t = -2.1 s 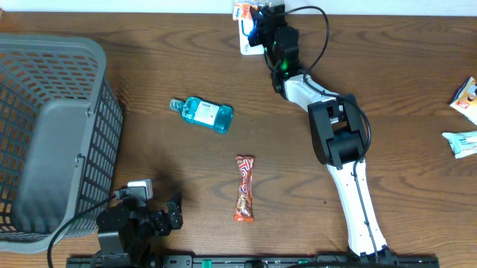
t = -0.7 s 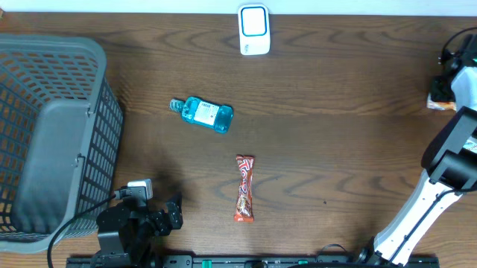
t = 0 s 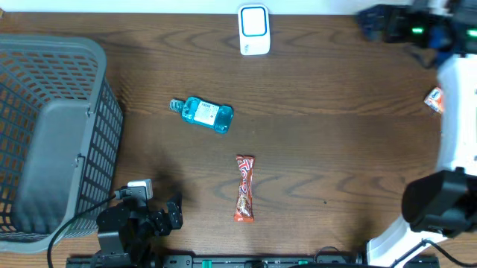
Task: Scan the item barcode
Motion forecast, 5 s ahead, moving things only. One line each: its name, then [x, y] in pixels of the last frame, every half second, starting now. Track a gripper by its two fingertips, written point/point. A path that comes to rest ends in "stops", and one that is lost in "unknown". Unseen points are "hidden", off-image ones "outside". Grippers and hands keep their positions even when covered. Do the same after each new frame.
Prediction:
red candy bar: [244, 188] [244, 188] [244, 188] [244, 189] [244, 190] [240, 186] [260, 153] [261, 152] [269, 147] stops
robot's right gripper: [339, 19]/[368, 16] [229, 119]/[250, 98] [242, 163]/[261, 140] [241, 170]/[250, 144] [243, 176]/[245, 168] [248, 166]/[248, 166] [279, 148]/[279, 148] [278, 149]/[278, 150] [283, 141]/[286, 144] [292, 127]/[298, 134] [266, 121]/[291, 121]

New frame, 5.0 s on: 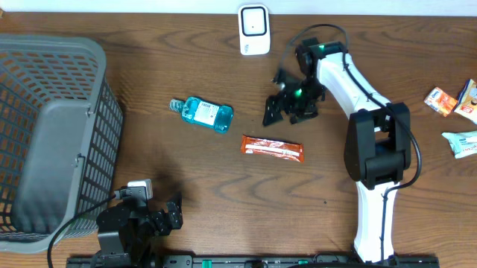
red candy bar: [272, 149] [272, 149] [268, 157] [265, 150] [266, 122] [264, 109] [255, 114] [238, 136] stops
robot's right gripper: [265, 125]/[289, 123] [264, 140]/[274, 131] [264, 158]/[264, 157] [262, 154]/[262, 154] [264, 110]/[264, 110] [260, 104]/[260, 104] [241, 97]/[241, 97] [231, 82]/[234, 78] [228, 110]/[253, 106] [220, 140]/[246, 137] [223, 147]/[243, 146]

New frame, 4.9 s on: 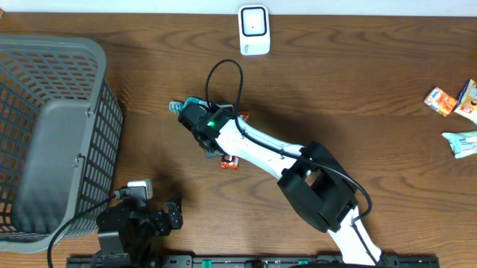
red candy bar: [236, 139] [240, 140] [247, 137] hidden [224, 145] [218, 124] [226, 65] [241, 35] [250, 37] [273, 46] [326, 64]
robot's right gripper: [219, 147]/[240, 145] [240, 149]/[240, 149] [248, 147]/[248, 147] [272, 129]/[272, 129] [247, 154]/[247, 154] [226, 124]/[226, 124] [234, 63]/[234, 63] [238, 35]/[238, 35] [246, 44]/[246, 44] [251, 61]/[251, 61] [375, 57]/[375, 57]

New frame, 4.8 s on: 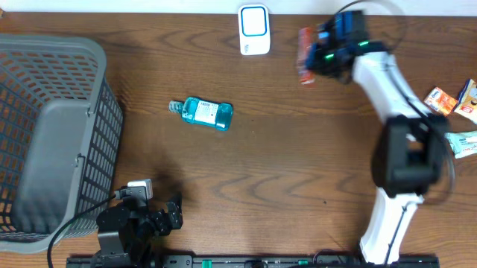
red candy bar: [306, 56] [355, 77] [404, 97] [443, 114] stops
blue mouthwash bottle: [203, 113] [203, 113] [203, 113] [203, 113] [203, 113] [203, 113] [203, 113] [203, 115] [225, 133] [247, 151] [251, 154]
robot's right gripper: [308, 63]/[308, 63] [432, 92]/[432, 92] [427, 104]/[427, 104] [444, 101]/[465, 115] [339, 39]/[366, 55] [212, 108]/[231, 79] [199, 125]/[210, 95] [199, 127]/[208, 103] [218, 129]/[230, 111] [246, 167]/[265, 153] [231, 159]/[258, 141]

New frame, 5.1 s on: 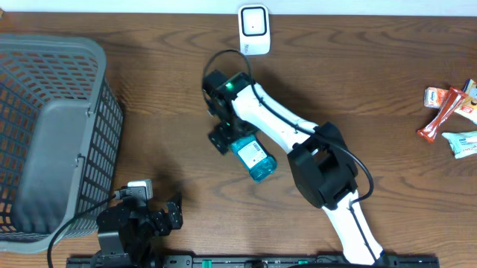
blue mouthwash bottle: [251, 154] [251, 154] [255, 151] [257, 147] [250, 141] [244, 138] [241, 138] [245, 139] [248, 138] [254, 136] [261, 133]
robot's right gripper: [221, 151]/[248, 133] [231, 151]/[254, 134] [250, 143]/[260, 136] [254, 141]/[264, 137] [249, 128]/[261, 133] [244, 130]/[253, 135] [235, 125]/[258, 135] [247, 128]/[252, 130] [244, 125]/[251, 126] [246, 122]/[249, 122] [271, 119]/[278, 118]

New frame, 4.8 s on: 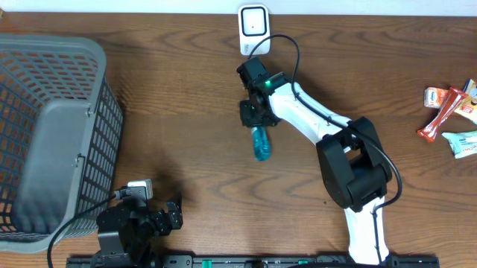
blue mouthwash bottle: [259, 135] [264, 130] [269, 126] [262, 99] [241, 72] [210, 75] [204, 82] [214, 85] [224, 87] [233, 99] [241, 112]
robot's right gripper: [250, 121]/[256, 121] [278, 110]/[286, 109] [275, 107]/[284, 106] [261, 84]/[269, 78] [219, 64]/[222, 55] [199, 68]/[197, 59] [194, 82]/[194, 76] [195, 87]/[195, 80] [205, 87]/[206, 79] [234, 99]/[239, 91] [235, 92]/[244, 89]

